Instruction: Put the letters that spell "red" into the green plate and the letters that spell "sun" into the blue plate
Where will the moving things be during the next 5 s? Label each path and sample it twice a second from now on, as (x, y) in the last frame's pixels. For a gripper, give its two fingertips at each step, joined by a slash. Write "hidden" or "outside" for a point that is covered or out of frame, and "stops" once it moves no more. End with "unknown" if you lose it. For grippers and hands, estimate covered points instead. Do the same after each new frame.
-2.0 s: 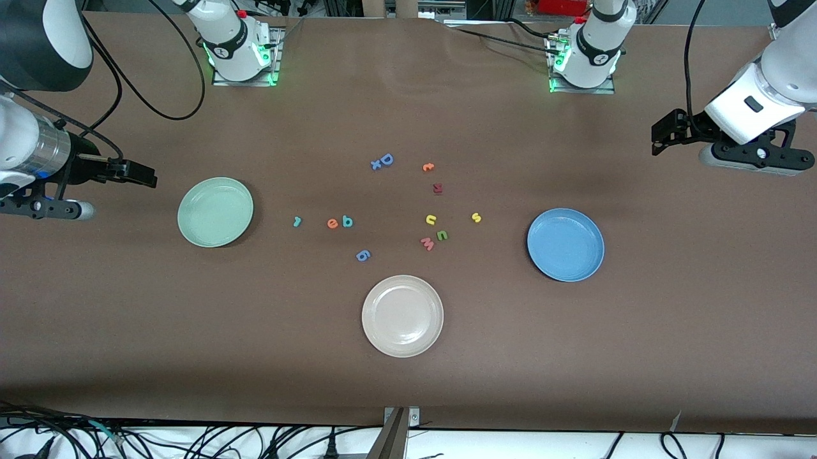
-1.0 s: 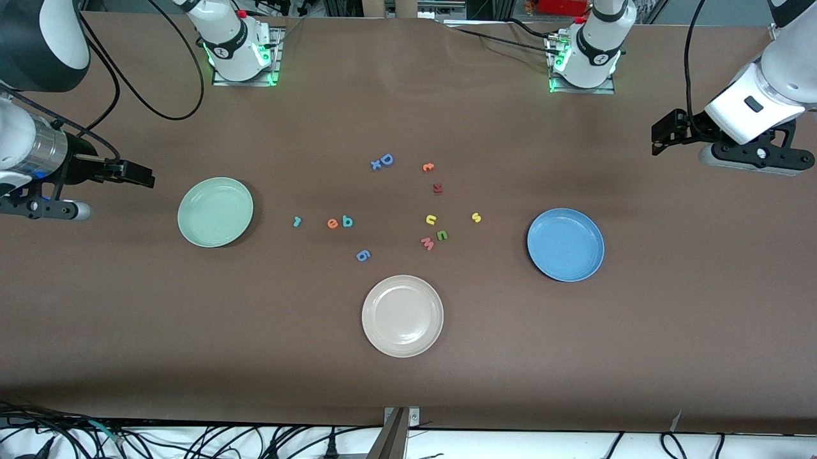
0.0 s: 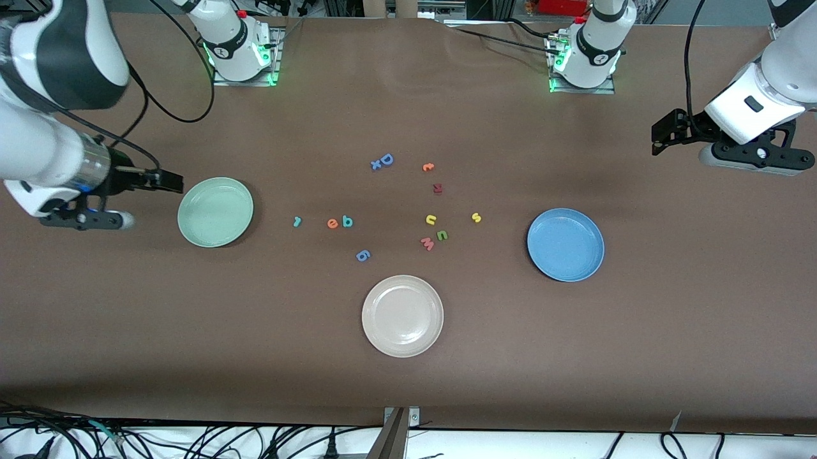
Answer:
robot's left gripper: (655, 150)/(706, 157) (655, 150)/(706, 157) (655, 150)/(706, 157) (655, 150)/(706, 157) (649, 148)/(699, 155) (633, 149)/(683, 159) (633, 149)/(683, 158) (604, 160)/(650, 171) (542, 183)/(581, 198) (489, 203)/(523, 219) (466, 207)/(498, 220)
robot's right gripper: (134, 186)/(178, 188) (205, 209)/(245, 213) (240, 214)/(276, 220) (268, 212)/(300, 217) (277, 216)/(306, 221) (283, 218)/(303, 222) (285, 220)/(302, 223) stops

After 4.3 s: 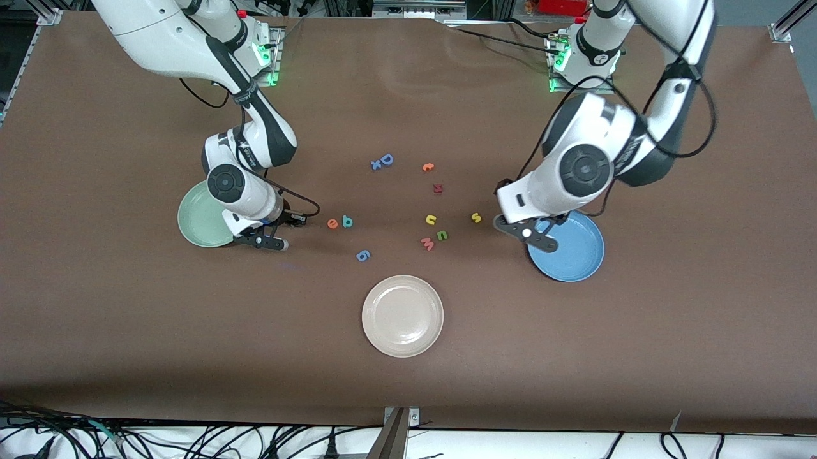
robot's left gripper: (507, 198)/(542, 215) (471, 203)/(504, 218) (463, 206)/(493, 219) (460, 206)/(489, 219) (462, 210)/(487, 221) (471, 215)/(480, 219) (484, 215)/(494, 218) (533, 231)/(542, 236) (538, 226)/(547, 231) (531, 223)/(555, 235) (504, 220)/(532, 238)
robot's right gripper: (290, 222)/(296, 223) (290, 222)/(296, 223) (277, 221)/(283, 222) (203, 211)/(210, 212) (202, 212)/(208, 212) (204, 209)/(211, 209) (200, 201)/(206, 201) (193, 201)/(211, 201) (207, 203)/(230, 205) (260, 205)/(291, 216) (298, 207)/(325, 224)

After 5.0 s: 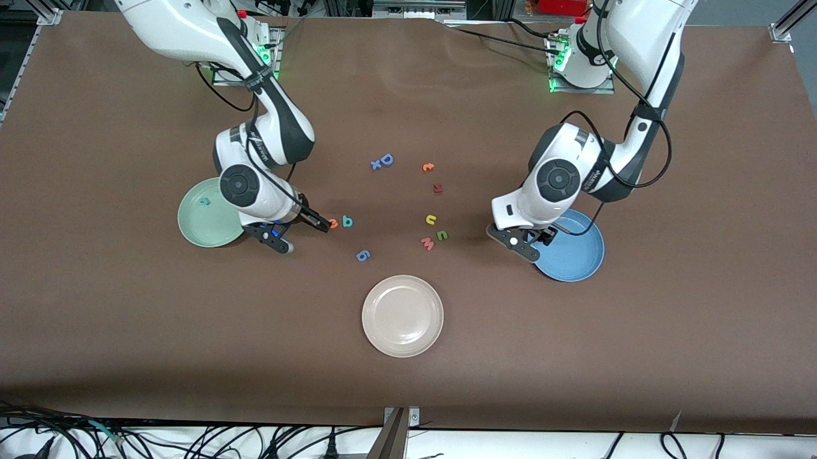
robot's left gripper: (504, 220)/(533, 238) (472, 221)/(505, 234) (481, 223)/(515, 233) (461, 228)/(495, 232) (435, 244)/(466, 243) (431, 231)/(455, 229) (433, 231)/(456, 229) (434, 231)/(457, 229) (436, 232)/(453, 231) (440, 235)/(449, 234) (455, 237)/(465, 237)
robot's right gripper: (298, 207)/(325, 224) (327, 210)/(349, 227) (322, 219)/(337, 228) (324, 222)/(339, 232) (324, 222)/(339, 231) (325, 222)/(339, 231) (325, 222)/(339, 231) (332, 222)/(341, 227) (333, 222)/(341, 227) (328, 219)/(337, 224) (297, 223)/(306, 227)

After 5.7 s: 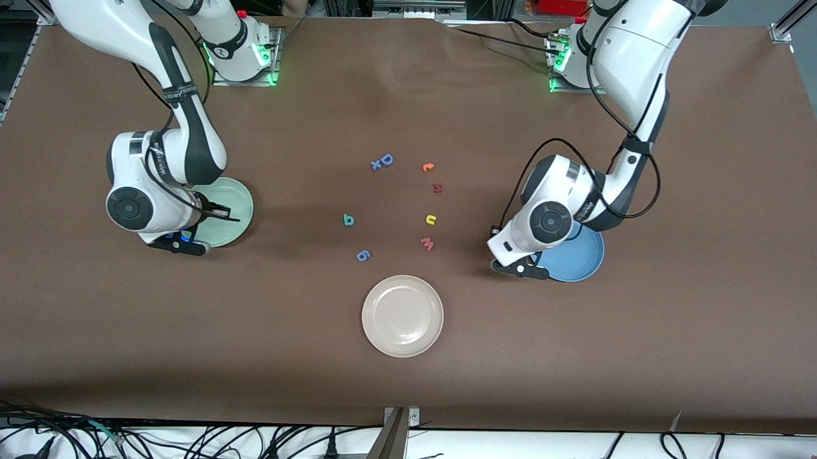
robot's left gripper: (506, 238)/(516, 240) (538, 239)/(547, 243) (551, 244)/(560, 248) (548, 245)/(570, 257) (509, 227)/(541, 241) (453, 209)/(486, 220) (432, 222)/(463, 232) (419, 212)/(449, 223) (420, 213)/(446, 222) (426, 218)/(435, 221) (437, 225)/(447, 229)
robot's right gripper: (209, 206)/(220, 209) (213, 197)/(224, 199) (208, 197)/(223, 199) (201, 200)/(234, 204) (243, 200)/(275, 208) (303, 202)/(332, 216) (326, 211)/(354, 223) (336, 213)/(360, 224) (345, 218)/(355, 223) (344, 218)/(354, 222) (300, 216)/(312, 220)

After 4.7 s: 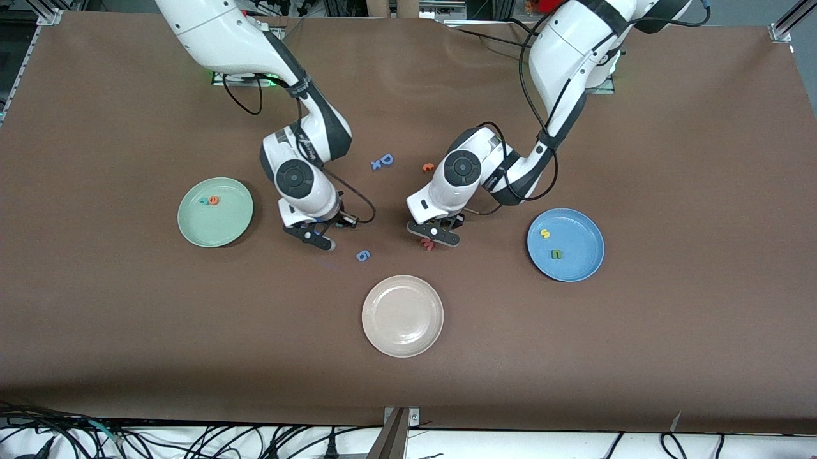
robot's left gripper: (427, 219)/(436, 223) (451, 227)/(462, 231) (500, 233)/(510, 238) (546, 235)/(555, 242) (566, 236)/(574, 244) (567, 233)/(584, 249) (565, 222)/(592, 248) (583, 211)/(621, 232) (611, 197)/(657, 214) (646, 193)/(699, 201) (653, 160)/(706, 164)
robot's right gripper: (336, 218)/(346, 223) (272, 214)/(284, 217) (216, 208)/(229, 210) (221, 204)/(233, 206) (209, 207)/(238, 210) (164, 203)/(201, 207) (89, 178)/(133, 185) (86, 171)/(133, 177) (83, 183)/(129, 183) stops

